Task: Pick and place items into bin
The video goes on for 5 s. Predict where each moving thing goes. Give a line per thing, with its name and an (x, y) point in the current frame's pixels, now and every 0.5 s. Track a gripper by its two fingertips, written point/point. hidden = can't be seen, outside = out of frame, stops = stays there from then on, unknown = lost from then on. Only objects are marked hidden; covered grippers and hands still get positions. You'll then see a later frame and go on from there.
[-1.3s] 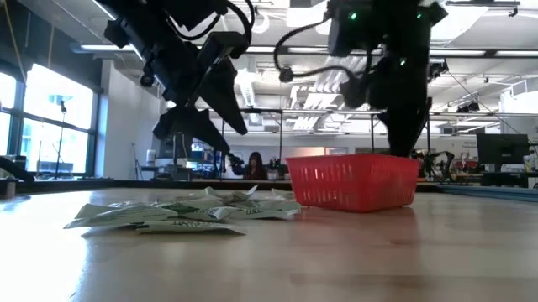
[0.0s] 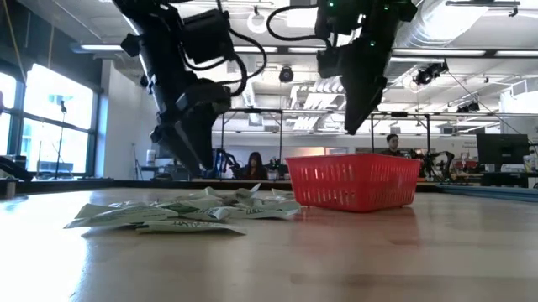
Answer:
robot's left gripper: (198, 177)/(211, 171) (212, 200)/(219, 203) (263, 148)/(264, 147) (331, 155)/(337, 151) (251, 104)/(258, 101) (184, 64)/(190, 50) (158, 68)/(163, 50) (146, 82)/(150, 69) (144, 86)/(149, 75) (155, 80)/(160, 68) (172, 91)/(179, 78)
robot's right gripper: (346, 129)/(349, 133) (360, 133)/(362, 136) (410, 94)/(411, 96) (428, 68)/(430, 72) (423, 84)/(422, 86) (331, 95)/(333, 100) (300, 162)/(300, 162) (300, 189)/(295, 184) (301, 199)/(299, 198) (311, 140)/(311, 140) (382, 151)/(378, 156)

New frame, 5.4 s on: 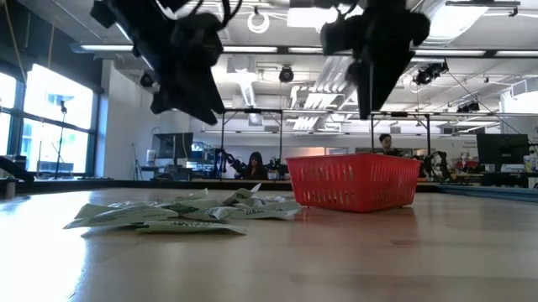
red plastic basket: (353, 181) (353, 181) (353, 181) (353, 181) (353, 181) (362, 180) (374, 177) (377, 182) stops
white paper packet: (282, 201) (282, 201) (282, 201) (282, 201) (282, 201) (282, 201) (282, 201) (282, 201) (282, 201) (294, 184) (321, 139)
robot's left gripper: (216, 123)/(224, 112) (269, 160)/(276, 158) (278, 201)/(281, 205) (272, 195)/(272, 195) (344, 122)/(346, 117) (277, 140)/(286, 136) (297, 183)/(305, 181) (297, 158)/(301, 157) (294, 168)/(284, 172) (298, 192)/(282, 199) (289, 205)/(289, 205)
robot's right gripper: (374, 110)/(363, 119) (415, 80)/(415, 97) (419, 92)/(421, 104) (415, 94)/(418, 104) (410, 95)/(414, 102) (409, 94)/(412, 102) (401, 91)/(405, 99) (402, 93)/(405, 99) (403, 94)/(405, 99) (414, 106)/(415, 110) (419, 114)/(419, 118)

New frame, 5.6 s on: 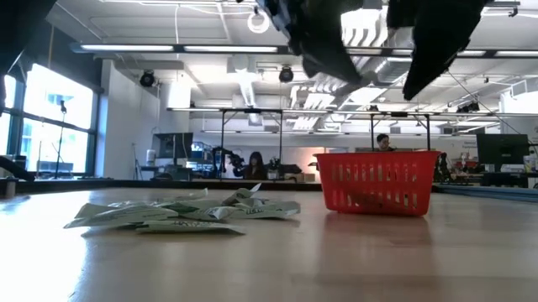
white paper packet: (250, 200) (250, 200) (250, 200) (249, 200) (255, 184) (301, 123) hidden hidden hidden hidden hidden
robot's left gripper: (359, 86)/(359, 85) (347, 112)/(353, 100) (270, 147)/(259, 148) (268, 191)/(255, 195) (245, 204)/(240, 206) (345, 95)/(345, 95) (336, 118)/(339, 113) (208, 130)/(192, 124) (225, 175)/(208, 185) (225, 83)/(223, 71) (236, 152)/(232, 156)
robot's right gripper: (405, 96)/(405, 100) (412, 60)/(415, 69) (408, 59)/(410, 67) (428, 63)/(428, 76) (425, 66)/(426, 75) (462, 63)/(461, 74) (463, 62)/(460, 77) (427, 77)/(420, 93) (438, 82)/(430, 97) (431, 88)/(418, 102) (437, 93)/(425, 107)

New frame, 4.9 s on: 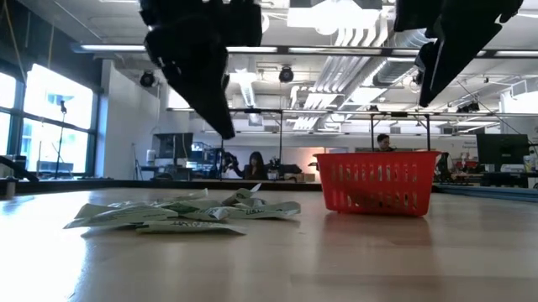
white paper packet: (241, 195) (244, 195) (251, 199) (275, 141) hidden hidden hidden hidden hidden hidden hidden
white paper packet: (247, 204) (247, 204) (244, 204) (241, 204) (241, 204) (241, 204) (267, 178) (310, 134) (353, 91) hidden hidden
robot's left gripper: (232, 138)/(230, 139) (243, 182)/(235, 191) (250, 198)/(244, 200) (250, 159)/(249, 159) (358, 96)/(361, 91) (265, 129)/(268, 116) (265, 181)/(247, 186) (265, 212)/(262, 213) (366, 88)/(366, 88) (308, 117)/(311, 105) (272, 171)/(269, 159)
robot's right gripper: (434, 92)/(421, 105) (442, 97)/(429, 108) (441, 100)/(428, 109) (439, 103)/(427, 109) (438, 66)/(435, 78) (455, 63)/(452, 76) (454, 80)/(444, 88) (451, 79)/(444, 88) (447, 80)/(441, 87) (461, 85)/(453, 90) (455, 87)/(445, 87)

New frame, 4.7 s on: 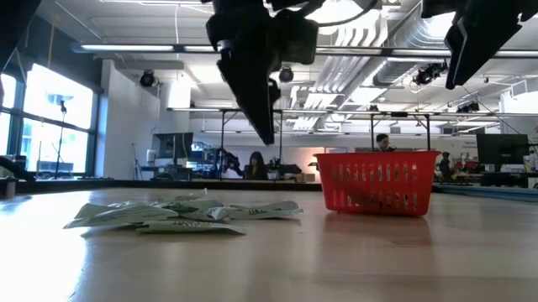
red plastic basket: (377, 182) (377, 182) (377, 182) (393, 183) stops
white paper packet: (266, 211) (266, 211) (265, 204) (371, 89) hidden hidden hidden hidden hidden hidden hidden
white paper packet: (188, 197) (188, 197) (188, 197) (188, 197) (188, 197) (188, 197) (192, 197) (296, 108) (397, 108) (419, 147) (419, 147)
white paper packet: (180, 207) (180, 207) (180, 207) (180, 207) (180, 207) (180, 207) (180, 207) (180, 207) (180, 207) (180, 207) (188, 199)
robot's left gripper: (268, 145)/(262, 133) (271, 204)/(267, 207) (276, 212)/(276, 213) (380, 91)/(382, 91) (254, 122)/(257, 115) (170, 183)/(178, 193) (178, 210)/(181, 215) (301, 114)/(302, 113) (371, 108)/(388, 93) (236, 130)/(232, 119) (188, 209)/(173, 218)
robot's right gripper: (457, 86)/(448, 89) (455, 87)/(445, 87) (458, 87)/(449, 88) (462, 90)/(455, 89) (463, 90)/(455, 89) (457, 90)/(450, 87) (456, 90)/(450, 87) (459, 90)/(454, 88) (474, 91)/(467, 88) stops

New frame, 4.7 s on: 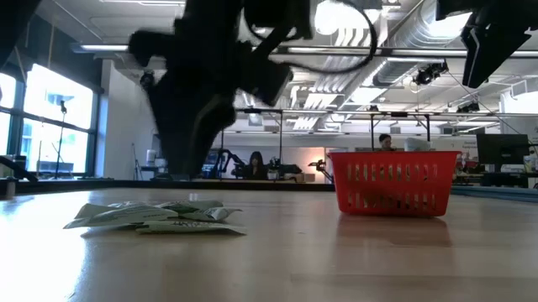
white paper packet: (180, 207) (194, 194) (266, 132) (363, 52) hidden hidden hidden hidden hidden hidden hidden
robot's left gripper: (194, 177)/(178, 176) (190, 213)/(182, 218) (257, 129)/(257, 128) (384, 90)/(391, 81) (254, 126)/(251, 115) (213, 190)/(198, 200) (234, 208)/(229, 213) (300, 123)/(300, 123) (386, 105)/(397, 91) (235, 131)/(225, 119) (236, 213)/(207, 219)

